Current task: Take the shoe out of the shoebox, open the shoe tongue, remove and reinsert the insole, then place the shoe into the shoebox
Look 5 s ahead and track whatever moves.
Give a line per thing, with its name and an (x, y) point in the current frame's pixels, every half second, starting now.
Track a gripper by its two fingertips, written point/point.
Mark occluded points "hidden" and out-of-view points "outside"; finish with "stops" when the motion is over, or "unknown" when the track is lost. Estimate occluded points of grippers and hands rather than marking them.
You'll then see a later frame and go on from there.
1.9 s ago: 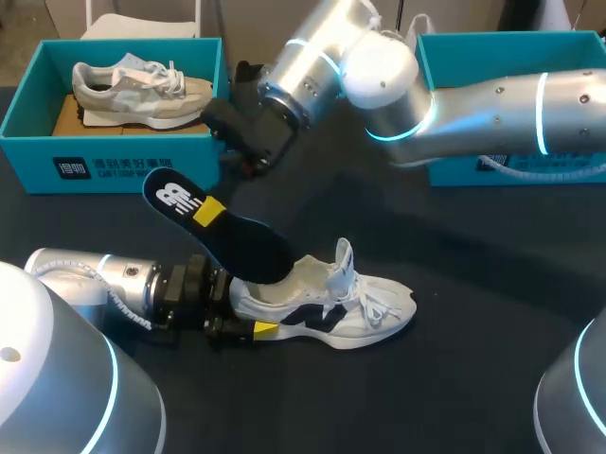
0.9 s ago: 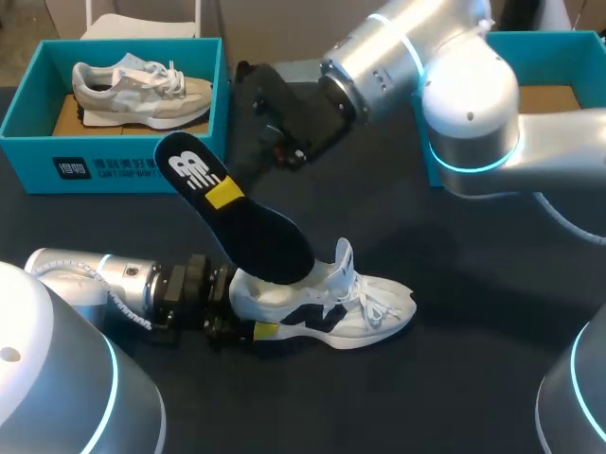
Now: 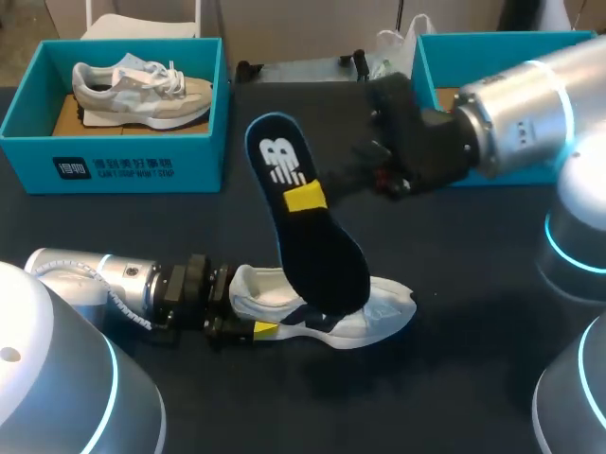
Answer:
black and blue insole: (307, 218) (337, 199) (345, 187) (350, 181) stops
robot's left gripper: (282, 290)/(277, 327) (282, 290)/(277, 327) (282, 290)/(277, 327) (282, 290)/(277, 327) (273, 288)/(266, 329) (251, 287)/(243, 327) (241, 284)/(233, 324) (236, 273)/(226, 314) (234, 259)/(220, 300) (239, 251)/(230, 290) (244, 246)/(239, 290)
robot's right gripper: (286, 204)/(285, 203) (315, 179)/(315, 178) (330, 164)/(330, 164) stops

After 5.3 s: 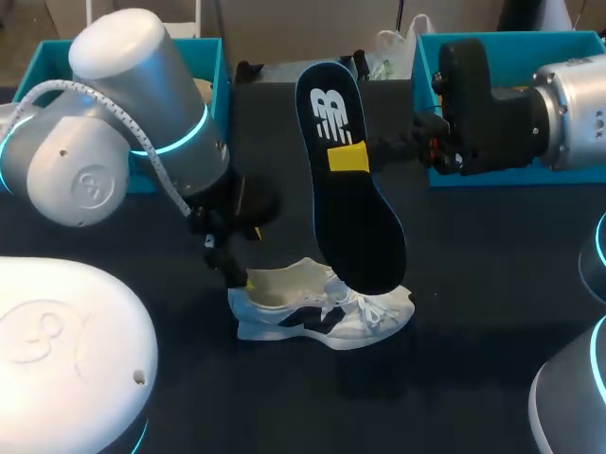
white sneaker with black logo: (321, 305) (321, 305) (321, 305) (321, 302) (314, 295) (298, 290) (289, 299) (275, 305) (281, 313) (287, 319) (291, 317)
robot's left gripper: (253, 243)/(248, 287) (279, 236)/(275, 281) (300, 247)/(300, 287) (305, 273)/(305, 284) (304, 268)/(303, 270) (291, 262)/(290, 264) (287, 264)/(285, 266) (286, 270)/(283, 271) (294, 277)/(291, 278) (300, 286)/(298, 286) (313, 292)/(311, 292)

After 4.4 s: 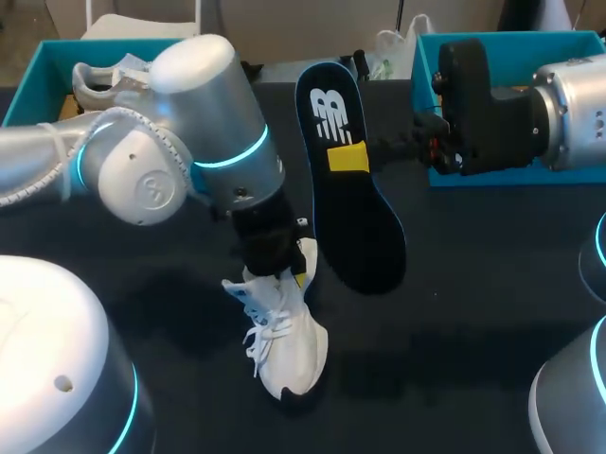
white sneaker with black logo: (286, 320) (290, 317) (294, 315) stops
black and blue insole: (349, 183) (349, 183) (349, 183) (349, 183) (349, 183) (349, 183) (366, 171) (367, 159) (363, 148) (348, 141) (329, 142)
robot's left gripper: (298, 284)/(296, 285) (311, 291)/(309, 291) (336, 287)/(312, 292) (348, 240)/(302, 259) (322, 190)/(287, 224) (296, 171)/(272, 206) (253, 142)/(255, 178) (253, 137)/(260, 174) stops
robot's right gripper: (329, 161)/(329, 161) (329, 161)/(329, 161) (329, 161)/(329, 161) (329, 161)/(329, 161) (329, 161)/(329, 161) (329, 161)/(329, 161) (346, 149)/(346, 149) (346, 113)/(346, 113) (343, 113)/(343, 114) (324, 100)/(324, 101) (316, 94)/(317, 96)

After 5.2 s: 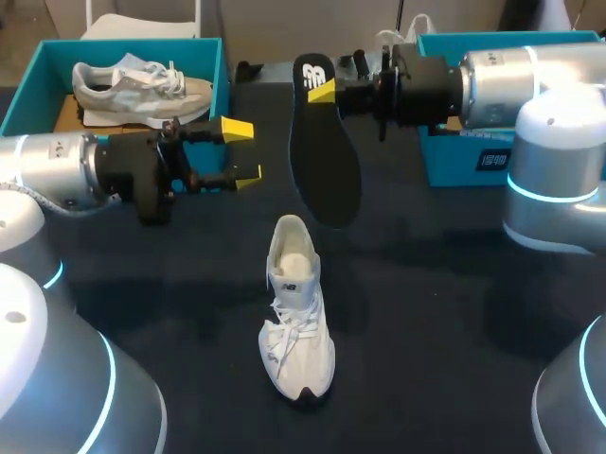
black and blue insole: (323, 145) (319, 149) (319, 149) (319, 149) (320, 143) (320, 141) (322, 140) (312, 140) (279, 149) (252, 137) (248, 122)
robot's left gripper: (252, 134)/(259, 172) (258, 138)/(263, 173) (286, 127)/(290, 164) (305, 118)/(307, 156) (307, 123)/(308, 145) (311, 131)/(311, 143) (315, 135)/(315, 139) (310, 138)/(310, 141) (268, 148)/(268, 151) (250, 137)/(250, 141) (241, 123)/(241, 127)
robot's right gripper: (309, 100)/(309, 101) (306, 104)/(306, 106) (306, 104)/(306, 106) (306, 104)/(306, 106) (306, 104)/(306, 106) (306, 104)/(306, 106) (306, 104)/(306, 106) (308, 94)/(309, 110) (328, 89)/(329, 136) stops

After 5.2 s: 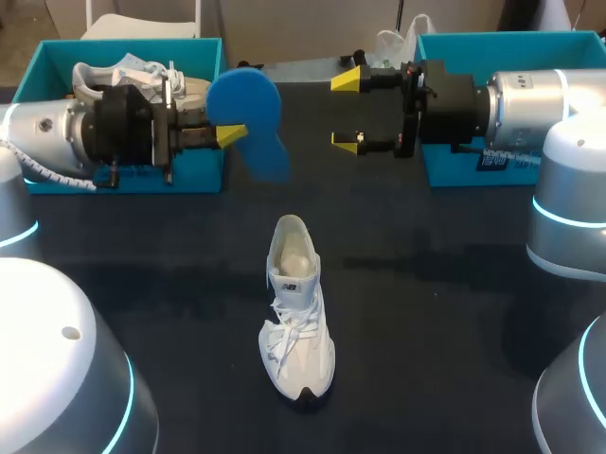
black and blue insole: (250, 119) (253, 119) (257, 122) (260, 129) (264, 133) (269, 135) (274, 137) stops
robot's left gripper: (245, 124)/(245, 127) (250, 122)/(250, 125) (251, 117)/(251, 119) (253, 114)/(252, 114) (259, 116)/(258, 114) (266, 115)/(266, 113) stops
robot's right gripper: (331, 89)/(332, 137) (331, 89)/(332, 137) (331, 89)/(332, 137) (331, 89)/(332, 137) (331, 89)/(332, 137) (331, 87)/(341, 129) (323, 52)/(347, 98) (296, 22)/(341, 63) (263, 34)/(326, 59) (253, 56)/(322, 62) (270, 64)/(336, 74)

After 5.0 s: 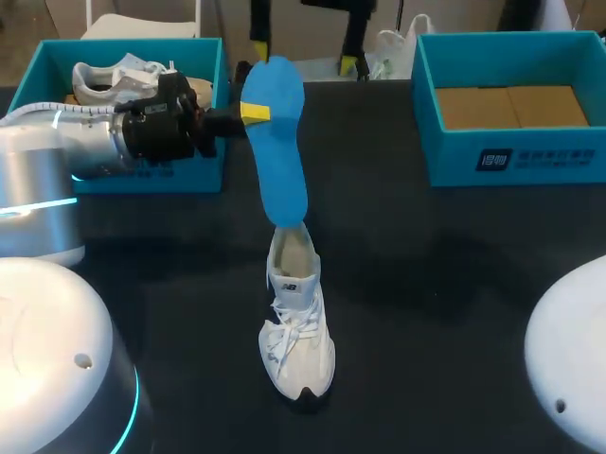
black and blue insole: (276, 138) (276, 138) (276, 138) (276, 138) (249, 110) (227, 84) (221, 77) (226, 86) (226, 91) (234, 110) (239, 107)
robot's left gripper: (269, 117)/(269, 115) (269, 117)/(269, 115) (270, 117)/(269, 115) (270, 117)/(269, 115) (246, 95)/(246, 94) (220, 79)/(219, 79) (214, 79)/(213, 80) (225, 102)/(225, 105) (220, 94)/(220, 98) (230, 112)/(231, 116) (237, 105)/(237, 108)
robot's right gripper: (270, 64)/(336, 74) (288, 72)/(347, 99) (291, 66)/(337, 107) (299, 71)/(327, 121) (301, 80)/(314, 132) (306, 83)/(309, 134) (312, 86)/(312, 136) stops

